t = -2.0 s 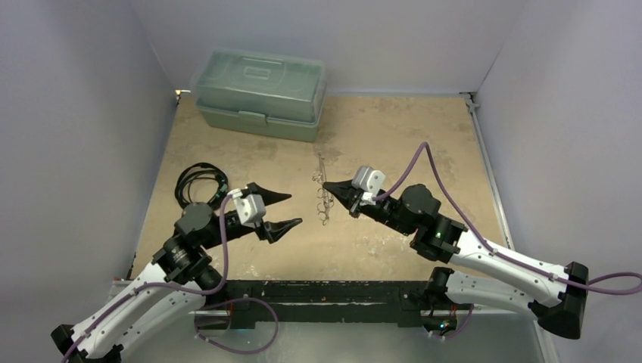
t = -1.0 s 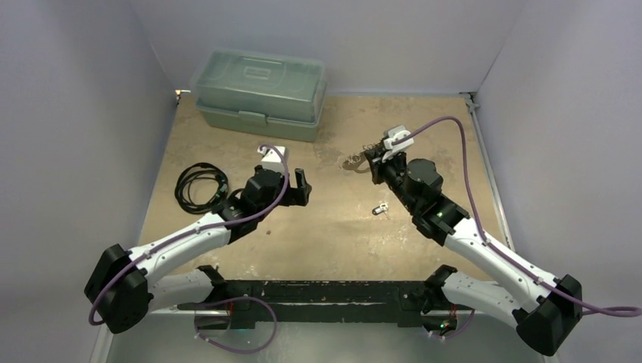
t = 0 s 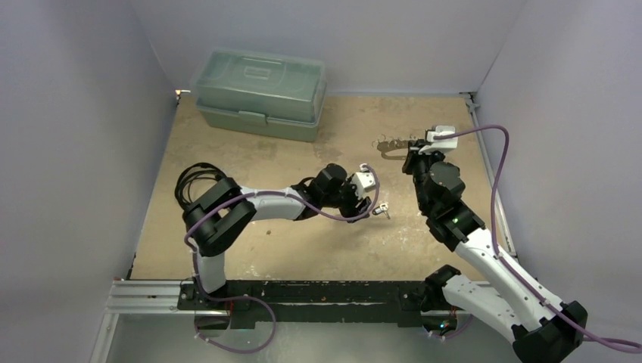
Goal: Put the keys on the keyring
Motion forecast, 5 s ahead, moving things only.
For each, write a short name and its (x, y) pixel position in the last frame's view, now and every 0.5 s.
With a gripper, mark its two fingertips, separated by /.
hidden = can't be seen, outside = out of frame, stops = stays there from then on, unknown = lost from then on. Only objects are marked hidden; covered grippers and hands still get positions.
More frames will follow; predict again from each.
robot's left gripper: (363, 201)/(369, 214) (377, 204)/(374, 216) (383, 204)/(381, 212) (386, 205)/(384, 210) (386, 204)/(384, 211) (389, 200)/(386, 209) (386, 198)/(387, 207) (384, 196)/(387, 203) (386, 196)/(389, 202) (387, 198)/(391, 203) (389, 201)/(392, 204)

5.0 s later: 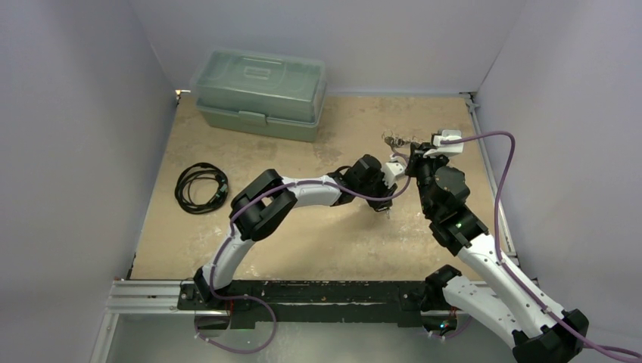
metal plate with keyrings: (405, 145) (404, 146) (404, 146) (391, 151) (378, 156) (365, 161) (344, 178) (332, 196) (326, 205) (322, 212) (317, 217)
small key with black head: (382, 209) (382, 209) (382, 209) (360, 204) (338, 199) (316, 194) (306, 205) (312, 227) (313, 232) (311, 227) (307, 220)
robot's left gripper: (389, 201)/(392, 204) (391, 203)/(392, 204) (392, 205)/(392, 206) (378, 205)/(379, 206) (350, 192)/(351, 193) (316, 187)/(317, 188) (302, 195)/(303, 196) (313, 222)/(313, 223) (312, 227)/(312, 229) (310, 221)/(311, 223) (305, 212)/(305, 213)
robot's right gripper: (414, 142)/(414, 142) (413, 142)/(413, 142) (413, 142)/(413, 142) (408, 145)/(408, 145) (386, 147)/(386, 147) (368, 154)/(368, 154) (348, 171)/(348, 171) (333, 190)/(333, 190) (327, 202)/(327, 202) (321, 208)/(321, 208) (319, 210)/(319, 210)

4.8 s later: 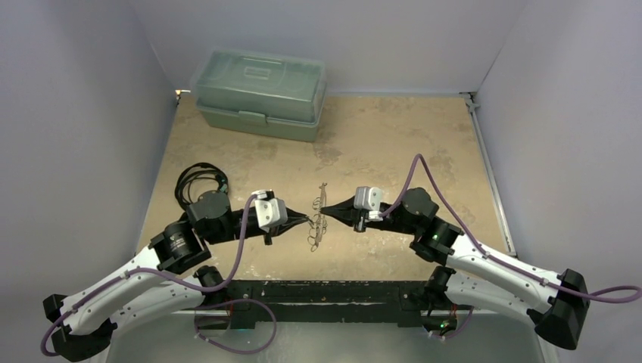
metal plate with keyrings: (319, 217) (316, 217) (314, 218) (312, 218) (312, 218) (311, 218) (313, 217) (315, 217) (313, 217) (313, 223) (312, 234)
small key with black head: (309, 222) (306, 218) (307, 218) (308, 217) (308, 214) (308, 212) (309, 211) (310, 212) (309, 215) (308, 223) (306, 235)
robot's left gripper: (307, 216)/(308, 218) (307, 212)/(307, 213) (311, 213)/(311, 214) (311, 213)/(311, 214) (311, 210)/(311, 211) (308, 205)/(308, 206) (308, 205)/(308, 206) (308, 204)/(309, 206) (301, 197)/(305, 204) (299, 205)/(304, 221) (305, 220)/(306, 229)
robot's right gripper: (320, 209)/(320, 209) (318, 209)/(318, 209) (316, 211)/(316, 211) (313, 213)/(313, 213) (313, 213)/(313, 213) (313, 213)/(313, 213) (314, 212)/(314, 212) (315, 212)/(315, 212) (315, 213)/(315, 213) (315, 220)/(315, 220) (314, 232)/(314, 232)

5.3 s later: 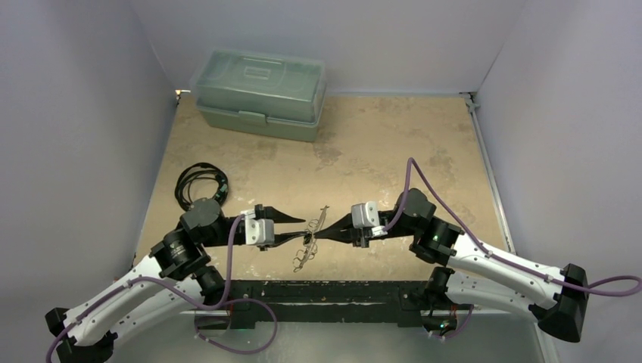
robot's left gripper: (307, 222)/(308, 232) (311, 227)/(311, 236) (313, 234)/(312, 236) (311, 228)/(311, 230) (311, 225)/(311, 227) stops
robot's right gripper: (314, 235)/(314, 235) (314, 237)/(314, 237) (314, 237)/(314, 237) (314, 237)/(313, 230) (311, 233)/(311, 224) (308, 231)/(308, 222) (309, 227)/(309, 217) (307, 224)/(307, 219) stops

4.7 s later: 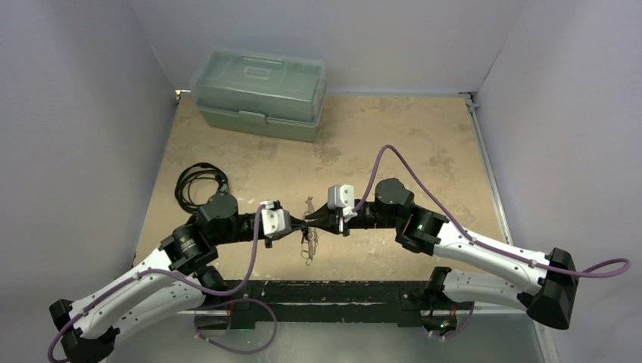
robot's left gripper: (307, 223)/(307, 225) (306, 223)/(306, 225) (306, 223)/(306, 225) (300, 211)/(304, 225) (302, 215)/(304, 225) (306, 219)/(307, 230) (310, 225)/(310, 231) stops
robot's right gripper: (305, 222)/(305, 218) (304, 224)/(305, 220) (304, 223)/(304, 223) (309, 222)/(309, 222) (311, 223)/(311, 223) (312, 228)/(312, 228) (312, 228)/(312, 228) (311, 229)/(311, 229) (311, 229)/(311, 229) (311, 229)/(311, 228) (312, 236)/(312, 223)

